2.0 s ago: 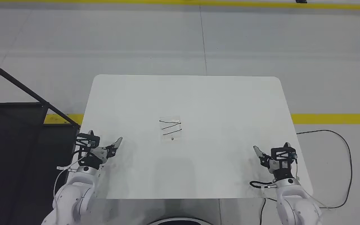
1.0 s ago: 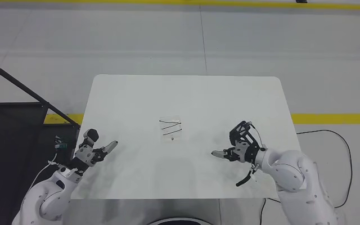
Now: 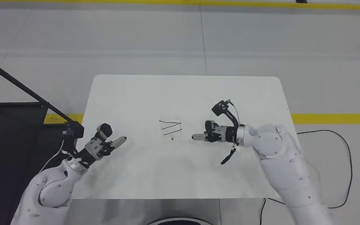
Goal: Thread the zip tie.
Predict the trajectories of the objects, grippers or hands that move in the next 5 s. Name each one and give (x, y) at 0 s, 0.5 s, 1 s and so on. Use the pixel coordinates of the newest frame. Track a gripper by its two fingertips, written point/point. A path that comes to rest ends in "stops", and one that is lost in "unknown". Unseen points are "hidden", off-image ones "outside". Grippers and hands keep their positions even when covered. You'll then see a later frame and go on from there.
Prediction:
black zip tie: (171, 126) (171, 126) (171, 126) (171, 126) (171, 126) (171, 126) (171, 126) (171, 126) (172, 123) (174, 129) (174, 138)
robot's left gripper: (107, 125)/(126, 140) (110, 125)/(126, 137) (116, 126)/(128, 136) (116, 126)/(128, 136) (116, 126)/(128, 136) (116, 126)/(128, 136) (116, 126)/(128, 136) (116, 126)/(128, 136) (116, 126)/(128, 136) (119, 125)/(130, 141) (129, 128)/(135, 153)
robot's right gripper: (193, 138)/(207, 126) (187, 134)/(202, 124) (179, 128)/(196, 123) (177, 122)/(190, 121) (177, 121)/(186, 120) (177, 121)/(184, 121) (177, 122)/(182, 122) (177, 123)/(180, 123) (179, 121)/(179, 121) (180, 118)/(180, 118) (181, 138)/(181, 137)

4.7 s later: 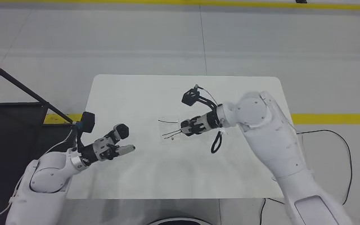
black zip tie: (174, 134) (174, 141) (167, 147) (164, 148) (163, 148) (161, 148) (159, 147) (159, 148) (159, 151) (156, 144) (148, 129)
robot's left gripper: (126, 126)/(134, 149) (129, 128)/(135, 153) (153, 136)/(155, 168) (152, 137)/(153, 170) (156, 134)/(157, 168) (164, 139)/(165, 156) (167, 143)/(167, 151) (166, 143)/(167, 151) (166, 143)/(166, 149) (165, 142)/(165, 143) (152, 122)/(152, 122)
robot's right gripper: (181, 130)/(181, 130) (181, 138)/(181, 137) (172, 142)/(172, 142) (170, 142)/(170, 141) (168, 144)/(168, 144) (167, 144)/(167, 144) (165, 143)/(165, 143) (165, 142)/(165, 141) (165, 142)/(165, 142) (163, 145)/(167, 137) (157, 144)/(170, 119)

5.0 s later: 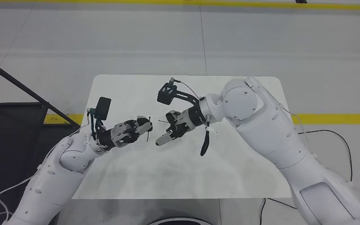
black zip tie: (148, 129) (146, 124) (147, 120) (148, 118) (149, 117) (149, 117) (150, 117) (151, 117) (154, 115) (157, 118) (153, 116)
robot's left gripper: (152, 122)/(152, 122) (151, 118)/(151, 118) (150, 111)/(150, 111) (150, 109)/(150, 110) (149, 109)/(149, 109) (150, 108)/(150, 110) (150, 108)/(150, 109) (148, 107)/(148, 108) (154, 103)/(155, 104) (158, 108)/(158, 109) (151, 106)/(151, 106)
robot's right gripper: (157, 144)/(170, 119) (155, 145)/(168, 120) (148, 134)/(156, 122) (148, 132)/(152, 125) (149, 128)/(149, 128) (149, 129)/(149, 129) (150, 130)/(150, 130) (150, 131)/(156, 123) (167, 137)/(185, 118) (171, 140)/(191, 122) (172, 135)/(196, 123)

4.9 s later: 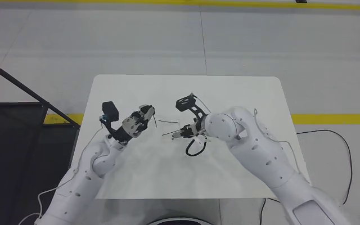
black zip tie: (154, 116) (148, 116) (148, 116) (148, 116) (148, 116) (149, 117) (150, 119) (152, 120) (154, 124) stops
black zip tie: (172, 132) (172, 132) (172, 132) (172, 132) (171, 133) (171, 135) (170, 138) (169, 139) (164, 134) (164, 130) (164, 126)
robot's left gripper: (154, 107)/(154, 107) (147, 106)/(147, 106) (146, 106)/(146, 106) (146, 106)/(146, 106) (146, 106)/(146, 106) (146, 106)/(146, 106) (146, 106)/(146, 106) (152, 113)/(152, 113) stops
robot's right gripper: (172, 136)/(197, 123) (177, 131)/(187, 127) (178, 128)/(185, 126) (177, 128)/(183, 126) (178, 129)/(181, 128) (178, 124)/(179, 123) (181, 131)/(182, 130) (181, 137)/(181, 136) (174, 132)/(174, 132) (175, 129)/(175, 129) (178, 127)/(178, 127)

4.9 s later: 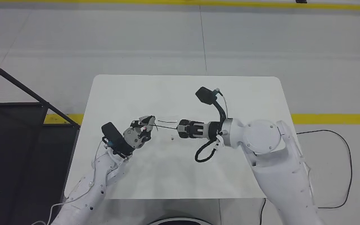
black zip tie: (164, 127) (165, 124) (166, 120) stops

